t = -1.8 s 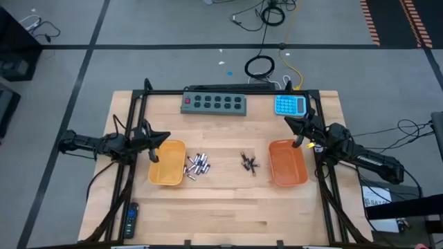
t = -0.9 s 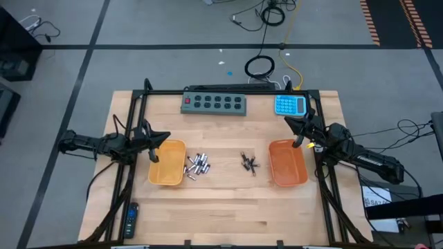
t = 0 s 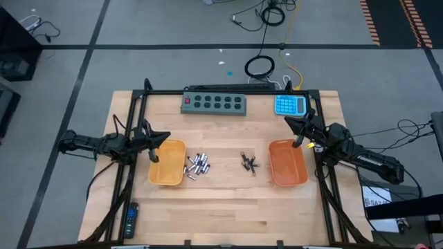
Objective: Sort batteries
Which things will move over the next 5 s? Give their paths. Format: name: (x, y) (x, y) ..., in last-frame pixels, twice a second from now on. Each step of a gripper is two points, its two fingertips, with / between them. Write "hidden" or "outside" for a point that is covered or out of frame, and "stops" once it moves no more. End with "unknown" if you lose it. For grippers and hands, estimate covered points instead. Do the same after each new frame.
robot's left gripper: (171, 133)/(171, 134) (171, 133)/(171, 134) (166, 124)/(166, 125) (176, 125)/(177, 126) (197, 135)/(197, 136) (196, 137)/(197, 144) (195, 156)/(194, 163) (195, 175)/(193, 181) (195, 177)/(193, 183) (193, 177)/(191, 181) (192, 176)/(190, 178)
robot's right gripper: (284, 118)/(284, 118) (286, 116)/(286, 116) (282, 122)/(282, 122) (272, 134)/(272, 134) (261, 136)/(261, 135) (239, 141)/(241, 136) (239, 147)/(240, 142) (239, 146)/(240, 141) (239, 146)/(240, 142) (239, 150)/(240, 145) (239, 150)/(240, 145)

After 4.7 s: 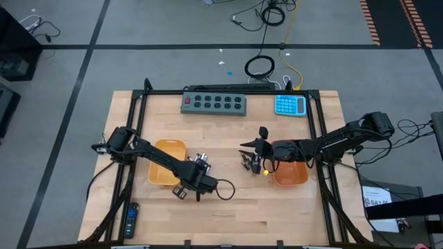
robot's left gripper: (193, 177)/(191, 179) (192, 176)/(191, 178) (194, 176)/(194, 176) (190, 177)/(189, 180) (193, 171)/(190, 177) (194, 173)/(191, 177) (192, 172)/(189, 177) (191, 175)/(190, 177) (193, 175)/(192, 176) (190, 172)/(189, 172) (177, 163)/(177, 163)

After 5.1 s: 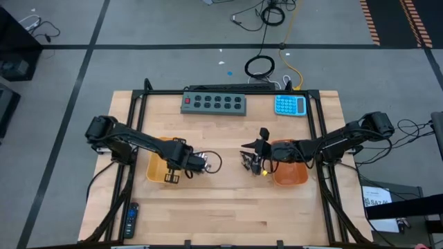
robot's left gripper: (176, 161)/(176, 162) (170, 159)/(169, 163) (177, 148)/(177, 155) (195, 155)/(194, 163) (207, 165)/(205, 172) (211, 164)/(208, 174) (212, 162)/(208, 174) (210, 162)/(206, 174) (209, 165)/(206, 174) (208, 167)/(208, 169) (211, 165)/(210, 168)

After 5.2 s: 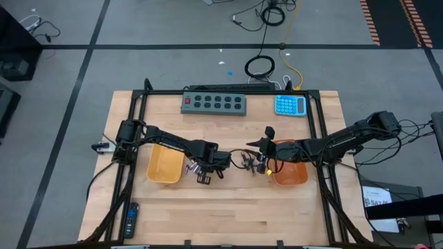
robot's left gripper: (212, 165)/(212, 166) (211, 160)/(211, 161) (179, 159)/(179, 160) (167, 155)/(167, 156) (167, 153)/(169, 158) (187, 147)/(188, 152) (192, 154)/(191, 159) (190, 156)/(188, 160) (188, 159)/(187, 159) (187, 157)/(187, 157) (189, 157)/(186, 163)

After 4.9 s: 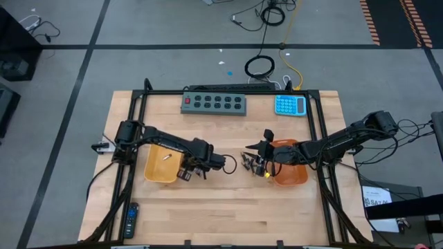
slim silver battery: hidden hidden hidden hidden hidden hidden hidden (165, 170) (166, 174) (166, 178) (166, 180)
thick silver battery: hidden hidden hidden hidden (204, 175) (205, 180) (207, 184) (209, 189) hidden hidden hidden
thick silver battery: hidden hidden hidden hidden hidden hidden (222, 158) (231, 158) (233, 159) stops
thick silver battery: hidden hidden hidden hidden (220, 165) (232, 166) (241, 166) stops
robot's left gripper: (189, 158)/(187, 163) (187, 155)/(184, 161) (188, 158)/(186, 161) (189, 157)/(189, 158) (189, 151)/(189, 152) (166, 160)/(166, 161) (166, 151)/(166, 159) (197, 149)/(196, 158) (208, 179)/(208, 191) (206, 181)/(207, 193) (206, 185)/(206, 187)
robot's right gripper: (244, 152)/(245, 147) (244, 152)/(245, 147) (244, 152)/(245, 147) (244, 152)/(246, 147) (244, 152)/(246, 147) (244, 158)/(245, 153) (243, 160)/(244, 156) (243, 163)/(244, 158) (243, 168)/(243, 163) (242, 173)/(243, 168) (243, 175)/(244, 171)

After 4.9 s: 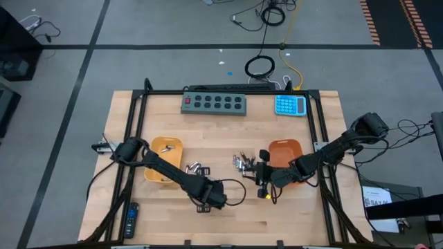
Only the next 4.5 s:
robot's left gripper: (206, 186)/(206, 188) (200, 180)/(200, 182) (177, 166)/(178, 168) (167, 161)/(168, 163) (166, 157)/(169, 164) (186, 148)/(189, 155) (219, 154)/(219, 165) (230, 152)/(230, 164) (237, 150)/(235, 164) (236, 151)/(234, 164)

